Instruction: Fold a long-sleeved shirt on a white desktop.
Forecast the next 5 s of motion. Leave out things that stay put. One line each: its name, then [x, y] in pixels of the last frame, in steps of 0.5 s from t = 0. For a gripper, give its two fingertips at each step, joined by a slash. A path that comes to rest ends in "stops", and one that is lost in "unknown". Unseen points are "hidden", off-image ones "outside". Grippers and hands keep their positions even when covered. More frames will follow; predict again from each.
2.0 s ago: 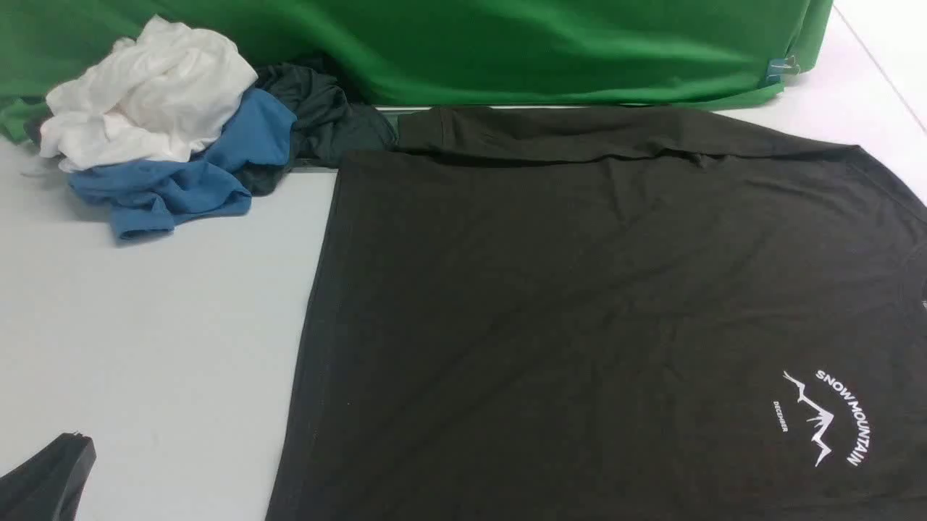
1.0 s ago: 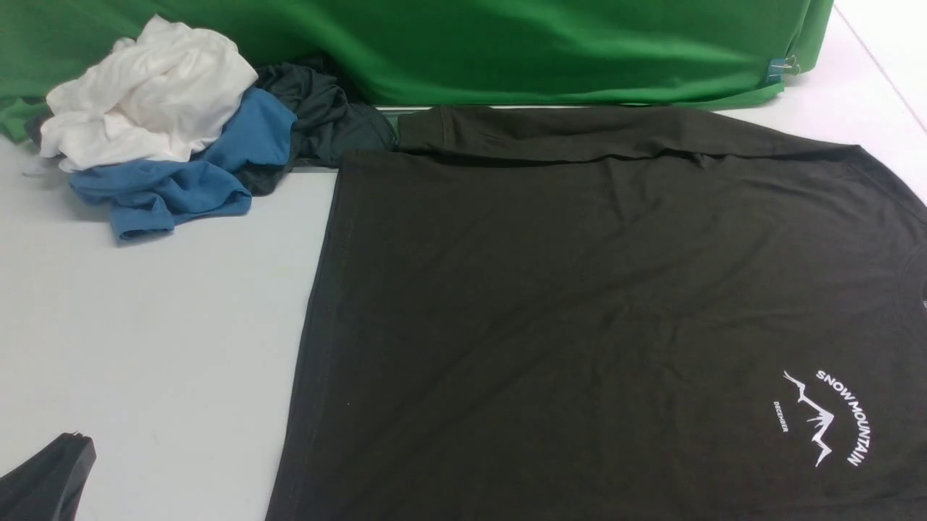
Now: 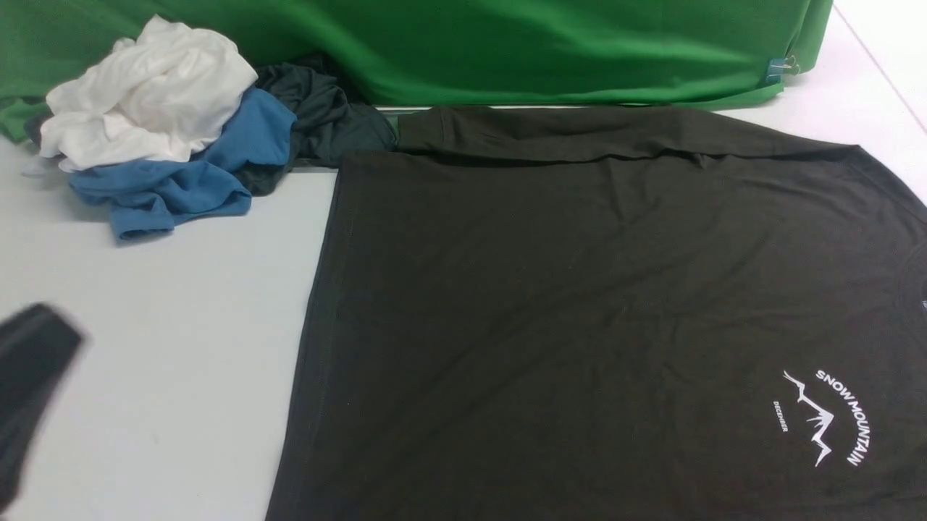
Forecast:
robot's left gripper: [62, 329]/[65, 330] [321, 511]/[323, 514] outside outside outside outside outside outside outside outside outside

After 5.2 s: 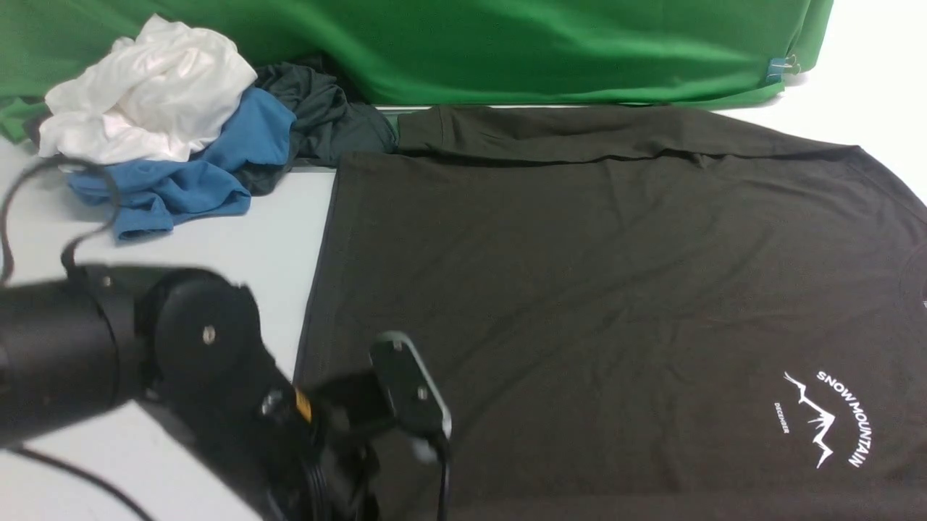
robot's left gripper: outside [360, 445]/[361, 448] [362, 427]/[364, 430] [388, 352]/[390, 355] [365, 366]/[374, 377] [304, 277]/[353, 330] [351, 340]/[352, 342] [360, 191]/[361, 192] [417, 97]/[427, 127] [439, 123]/[444, 153] [444, 146]/[444, 150]
robot's right gripper: outside outside outside outside outside [926, 431]/outside [780, 376]/[806, 351] [732, 297]/[760, 278] [743, 192]/[771, 164] [776, 177]/[805, 147] [778, 185]/[807, 155]

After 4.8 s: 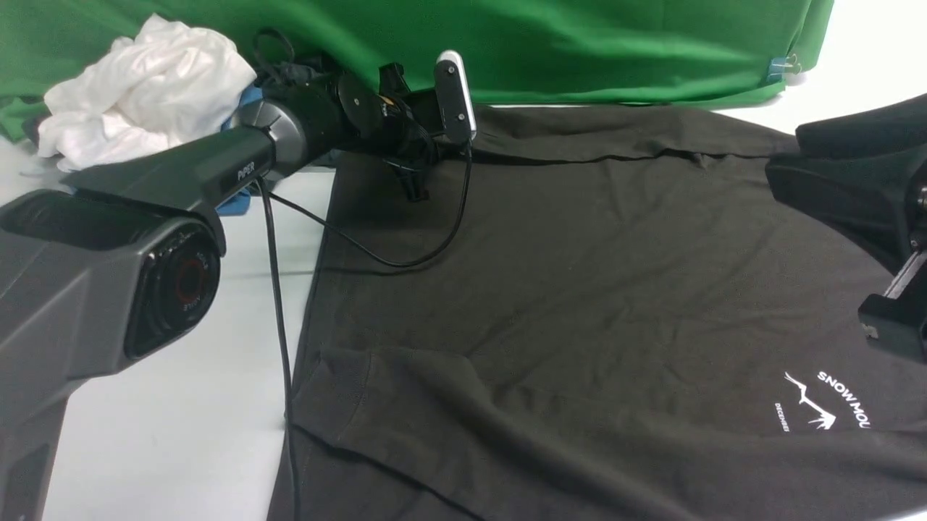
dark long-sleeved shirt: [617, 327] [617, 329] [617, 333] [617, 338] [617, 340] [617, 340] [617, 340] [616, 341] [606, 355] stops
robot's left gripper: [440, 133]/[443, 151] [444, 132]/[444, 136] [419, 141]/[419, 145] [388, 213]/[389, 224] [360, 165]/[379, 208] outside outside outside outside outside outside
robot's right gripper: [775, 175]/[804, 144] [781, 190]/[810, 160] [785, 204]/[814, 174] [791, 222]/[819, 192] [814, 266]/[842, 234] [843, 303]/[871, 271] [829, 278]/[858, 246] [827, 274]/[856, 243] outside outside [919, 489]/outside

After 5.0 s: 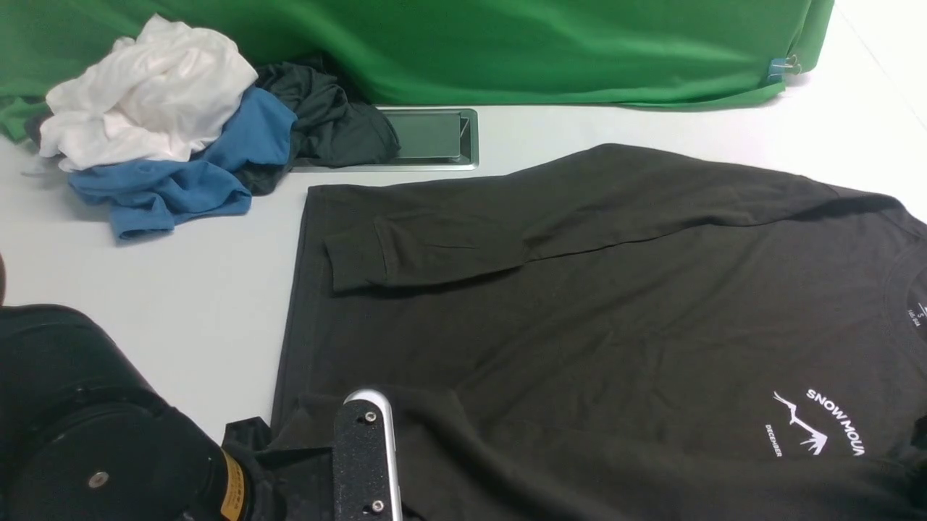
dark long-sleeved shirt: [603, 360] [598, 369] [600, 397] [598, 352] [597, 308] [594, 310] stops
robot's left gripper: outside outside outside [269, 334]/[272, 337] [261, 262]/[264, 265] [276, 247]/[278, 250] [270, 198]/[287, 216] [310, 224]/[312, 226] [350, 268]/[351, 269] [348, 284]/[349, 286] [409, 383]/[410, 385]
robot's right gripper: [919, 489]/outside outside outside outside [897, 183]/[904, 186] [834, 170]/[853, 177] [813, 164]/[837, 167] [638, 261]/[641, 260] [621, 167]/[624, 166] [855, 147]/[860, 147] [896, 252]/outside

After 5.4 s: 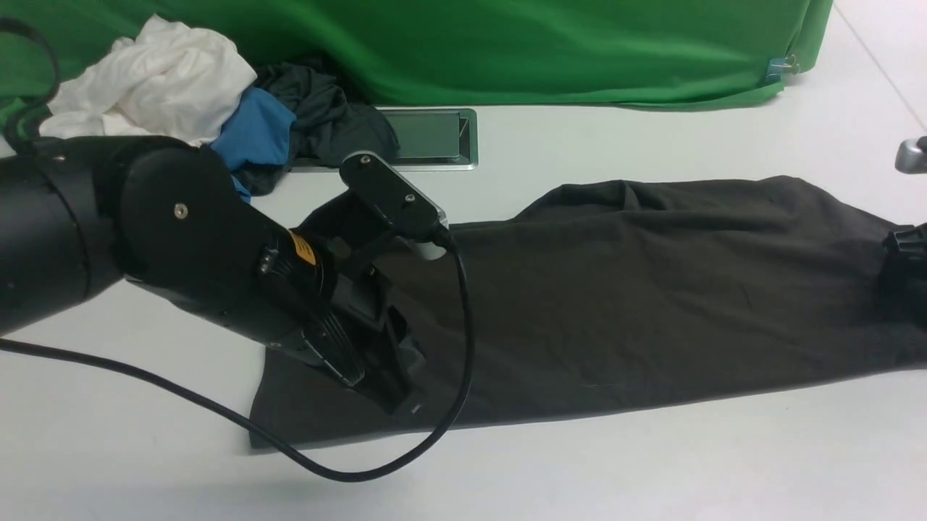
dark long-sleeved shirt: [588, 308] [588, 308] [588, 308] [599, 311] [655, 322] [660, 318] [616, 309] [582, 310] [562, 316] [546, 320] [546, 320]
robot's left gripper: [411, 364]/[412, 366] [410, 365]/[412, 367] [410, 365]/[412, 367] [406, 366]/[407, 367] [383, 342]/[384, 344] [346, 337]/[348, 339] [314, 321]/[316, 323] [239, 271]/[241, 273] [238, 269]/[240, 271] [253, 264]/[256, 266] [347, 300]/[349, 301]
robot's right gripper: [884, 288]/outside [899, 284]/outside [905, 291]/outside [918, 296]/outside outside outside [722, 96]/[730, 99] [524, 159]/[532, 162] [410, 197]/[417, 199] [447, 174]/[486, 188] [684, 219]/[702, 216]

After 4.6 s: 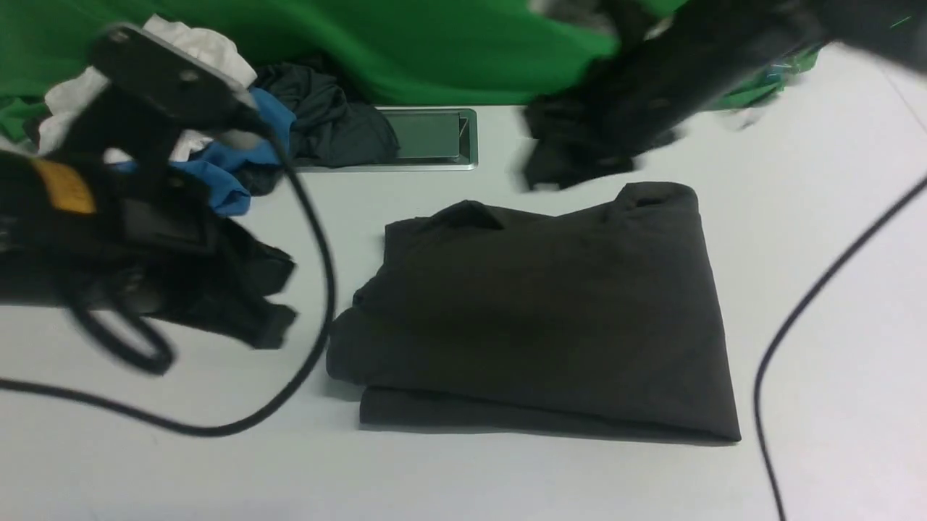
robot's left gripper: [270, 270]/[272, 272] [347, 288]/[348, 290] [215, 311]/[218, 313] [67, 397]/[71, 400] [67, 398]/[70, 400] [67, 398]/[70, 400] [67, 398]/[70, 400] [67, 398]/[70, 400] [67, 398]/[70, 400] [66, 398]/[70, 400] [13, 385]/[17, 385]
robot's right gripper: [511, 172]/[541, 176] [685, 224]/[703, 221] [722, 160]/[733, 158] outside outside outside outside outside outside stops

